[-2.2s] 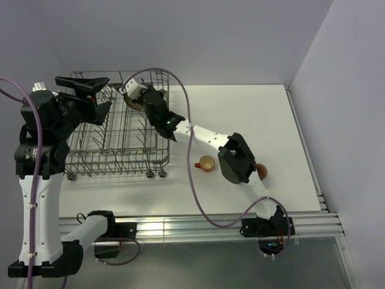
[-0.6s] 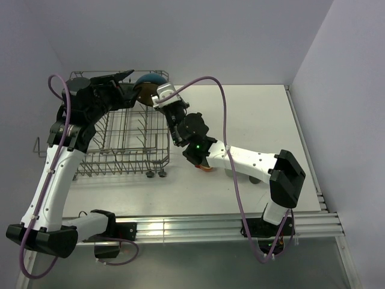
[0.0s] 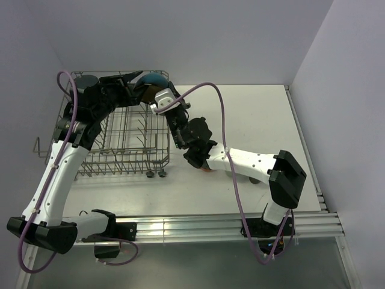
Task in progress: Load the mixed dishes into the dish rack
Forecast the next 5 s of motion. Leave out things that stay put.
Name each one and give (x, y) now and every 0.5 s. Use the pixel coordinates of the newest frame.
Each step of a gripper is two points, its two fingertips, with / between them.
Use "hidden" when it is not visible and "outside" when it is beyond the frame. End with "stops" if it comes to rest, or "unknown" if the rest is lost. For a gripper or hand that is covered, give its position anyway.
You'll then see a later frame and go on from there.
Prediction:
blue bowl with tan interior: (152, 89) (154, 85) (152, 82) (147, 80) (137, 92) (133, 95) (134, 98) (135, 102) (136, 104) stops
robot's left gripper: (145, 84)/(140, 71) (146, 69)/(146, 68) (146, 69)/(145, 68) (137, 62)/(136, 60) (127, 86)/(126, 84) (128, 84)/(128, 82) (132, 85)/(131, 84) (135, 88)/(135, 87) (135, 91)/(135, 89) stops
robot's right gripper: (165, 83)/(168, 82) (164, 85)/(169, 83) (163, 85)/(169, 83) (146, 98)/(171, 87) (211, 97)/(238, 94) (255, 113)/(280, 112) (262, 115)/(289, 114) stops

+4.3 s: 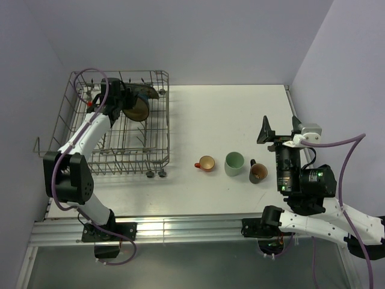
blue bowl with tan interior: (137, 107) (135, 106) (134, 106) (132, 107) (131, 107) (132, 108) (133, 110) (134, 116) (135, 123) stops
robot's left gripper: (137, 94)/(136, 93) (137, 93)/(137, 91) (131, 94)/(131, 93) (124, 96)/(123, 95) (125, 96)/(124, 95) (130, 95)/(129, 94) (127, 104)/(126, 103) (132, 114)/(126, 104) (135, 128)/(127, 110) (133, 127)/(126, 107) (130, 117)/(125, 95)
robot's right gripper: (264, 114)/(291, 114) (262, 114)/(289, 114) (261, 113)/(289, 113) (258, 111)/(286, 110) (258, 110)/(286, 109) (258, 108)/(287, 108) (257, 108)/(285, 107) (256, 108)/(284, 106) (255, 108)/(283, 107) (247, 104)/(274, 101) (240, 109)/(265, 105)

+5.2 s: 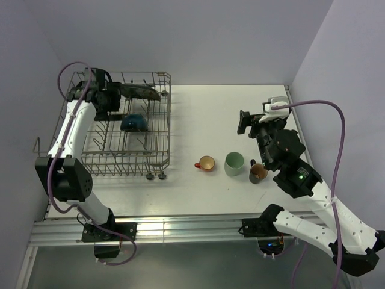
small orange mug: (206, 164) (206, 164) (206, 164) (206, 164) (206, 164) (206, 164) (206, 163) (201, 160) (196, 155) (196, 136) (196, 126)
robot's left gripper: (125, 114)/(124, 93) (104, 102)/(109, 78) (116, 104)/(123, 86) (114, 96)/(124, 82) (113, 92)/(125, 79) (113, 95)/(125, 83) (110, 100)/(124, 89) (115, 98)/(127, 87) (125, 99)/(134, 87) (134, 107)/(140, 95) (146, 105)/(145, 88)
robot's right gripper: (241, 110)/(266, 107) (228, 120)/(247, 119) (217, 142)/(230, 141) (203, 149)/(214, 146) (205, 163)/(212, 161) (210, 163)/(217, 160) (208, 162)/(216, 159) (208, 159)/(209, 159) (203, 154)/(203, 154) (203, 133)/(203, 133) (201, 123)/(201, 123)

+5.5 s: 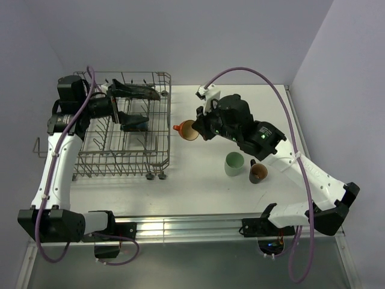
small orange mug: (188, 130) (179, 134) (174, 128) (161, 125) (154, 123) (150, 122) (150, 121) (143, 119) (125, 112) (97, 112) (89, 119)
robot's left gripper: (148, 118)/(145, 94) (149, 117)/(146, 91) (153, 130)/(156, 106) (154, 129)/(157, 105) (155, 129)/(157, 107) (155, 127)/(156, 109) (155, 126)/(155, 109) (154, 124)/(154, 108) (130, 115)/(134, 102) (85, 113)/(95, 102) (79, 119)/(88, 110)
robot's right gripper: (193, 125)/(193, 125) (185, 124)/(185, 124) (182, 116)/(182, 116) (164, 118)/(164, 118) (159, 116)/(159, 116) (155, 113)/(155, 113) (154, 114)/(156, 111) (151, 126)/(167, 106) (190, 119)/(213, 101) (199, 136)/(220, 121) (221, 134)/(243, 122)

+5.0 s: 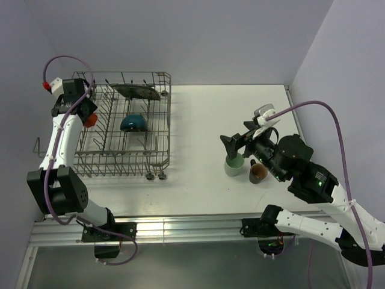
small orange mug: (89, 119) (92, 122) (99, 127) (100, 131) stops
pale green cup: (234, 164) (234, 164) (234, 164) (234, 164) (234, 164) (234, 164) (231, 164) (221, 136) (208, 110) (194, 95) (179, 97)
robot's left gripper: (78, 119)/(88, 110) (83, 123)/(93, 115) (91, 127)/(100, 120) (92, 132)/(104, 122) (93, 137)/(106, 123) (96, 113)/(105, 94) (125, 109)/(132, 92) (148, 103)/(154, 86) (164, 99)/(167, 78) (171, 104)/(174, 82) (173, 104)/(174, 81)
robot's right gripper: (220, 134)/(242, 122) (227, 133)/(250, 122) (226, 133)/(249, 123) (228, 135)/(250, 130) (231, 140)/(251, 138) (236, 157)/(250, 157) (236, 161)/(244, 161) (235, 143)/(235, 143) (220, 108)/(220, 108) (207, 90)/(207, 90) (191, 91)/(191, 91)

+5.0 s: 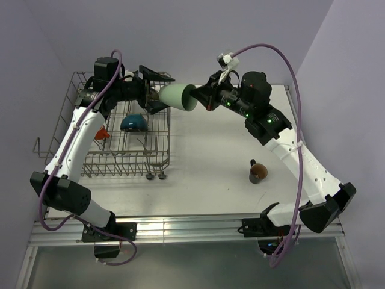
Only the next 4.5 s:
pale green cup: (179, 97) (173, 97) (138, 92) (117, 105) (122, 122) (129, 131) (134, 136) (139, 138) (142, 139) (144, 140)
robot's left gripper: (173, 104)/(174, 81) (172, 104)/(172, 86) (130, 97)/(132, 81) (100, 102)/(111, 90) (113, 119)/(127, 111) (116, 124)/(130, 118) (122, 131)/(136, 126) (128, 132)/(142, 128) (131, 133)/(144, 128) (135, 136)/(150, 131)
robot's right gripper: (191, 91)/(191, 91) (179, 103)/(193, 92) (198, 109)/(217, 97) (209, 122)/(229, 113) (213, 123)/(234, 115) (221, 127)/(242, 121) (224, 127)/(245, 122) (237, 135)/(259, 139) (249, 144)/(268, 154) (250, 159)/(268, 171)

